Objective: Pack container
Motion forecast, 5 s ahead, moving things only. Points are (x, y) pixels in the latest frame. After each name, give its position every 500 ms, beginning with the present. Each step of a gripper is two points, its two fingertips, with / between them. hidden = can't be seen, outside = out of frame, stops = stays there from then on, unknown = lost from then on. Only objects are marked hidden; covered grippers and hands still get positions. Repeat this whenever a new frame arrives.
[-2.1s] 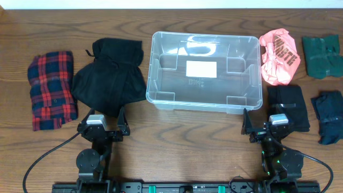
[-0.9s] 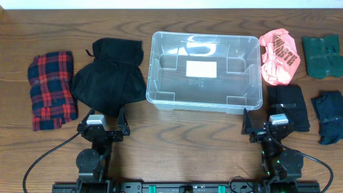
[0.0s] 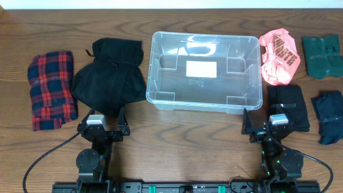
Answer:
robot's right gripper: (245, 109)/(275, 106) (245, 109)/(275, 106) (245, 109)/(275, 106) (245, 109)/(275, 106) (258, 106)/(291, 104) (254, 110)/(285, 111) (259, 119)/(259, 119) (256, 120)/(256, 120) (258, 112)/(258, 112) (257, 113)/(257, 113) (254, 109)/(254, 109)

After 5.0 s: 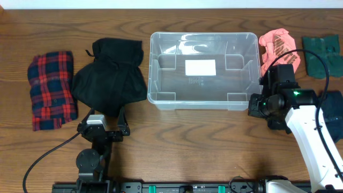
small black taped garment: (288, 108) (288, 108) (288, 108) (288, 108) (288, 108) (285, 108) (279, 107) stops
robot's right gripper: (254, 109)/(254, 109) (265, 111)/(265, 111) (326, 100)/(326, 100) (338, 104)/outside (304, 100)/(322, 119) (285, 104)/(304, 122) (275, 105)/(291, 122) (279, 104)/(296, 119) (284, 99)/(302, 113) (285, 101)/(294, 108) (286, 101)/(294, 108)

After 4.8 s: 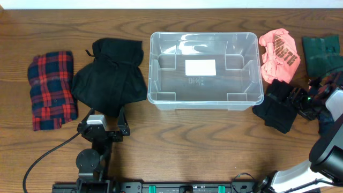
small black taped garment: (277, 106) (277, 107) (289, 85) (274, 56) (208, 41) (181, 57) (177, 65) (177, 69) (179, 70) stops
robot's right gripper: (284, 100)/(297, 111) (291, 105)/(291, 105) (302, 96)/(303, 96) (292, 49)/(292, 50) (212, 33)/(213, 33) (185, 54)/(185, 55) (185, 60)/(186, 61) (184, 63)/(186, 63) (174, 60)/(194, 65) (173, 53)/(197, 54) (236, 54)/(264, 60)

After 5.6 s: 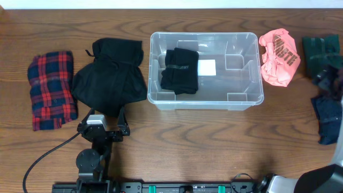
navy taped garment: (330, 117) (330, 117) (330, 117) (330, 117) (329, 116) (328, 114) (319, 105) (281, 68) (227, 51) (199, 66) (186, 76)
robot's right gripper: (327, 83)/outside (340, 102)/outside (328, 107)/outside (342, 121)/outside (339, 120)/(342, 146) (335, 127)/(336, 133) (336, 118)/(336, 119) (314, 63)/(314, 63) (234, 59)/(235, 59) (200, 74)/(200, 74) (195, 83)/(196, 83)

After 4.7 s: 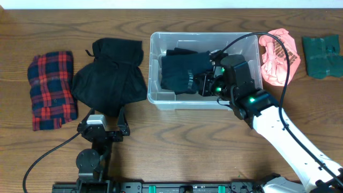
navy taped garment: (188, 72) (184, 79) (184, 81) (184, 82) (183, 84) (182, 84) (183, 84) (184, 85) stops
robot's right gripper: (197, 77)/(197, 77) (194, 85)/(194, 85) (191, 87)/(191, 87) (189, 86)/(190, 86) (189, 88)/(189, 88) (183, 89)/(195, 87) (185, 91)/(204, 88) (191, 75)/(209, 69) (196, 58)/(196, 58) (189, 78)/(189, 78) (187, 79)/(187, 79)

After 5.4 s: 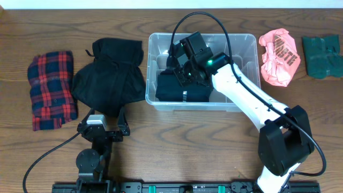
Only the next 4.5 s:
pink printed garment: (279, 57) (279, 57) (279, 57) (279, 57) (279, 57) (279, 57) (277, 57) (275, 57) (265, 51) (250, 39)
robot's right gripper: (178, 74)/(178, 74) (171, 91)/(171, 91) (175, 68)/(176, 67) (266, 33)/(272, 32) (322, 41)/(335, 46) (288, 54)/(309, 62) (275, 56)/(294, 62) (282, 59)/(284, 60) (302, 39)/(303, 39) (257, 39)/(258, 39)

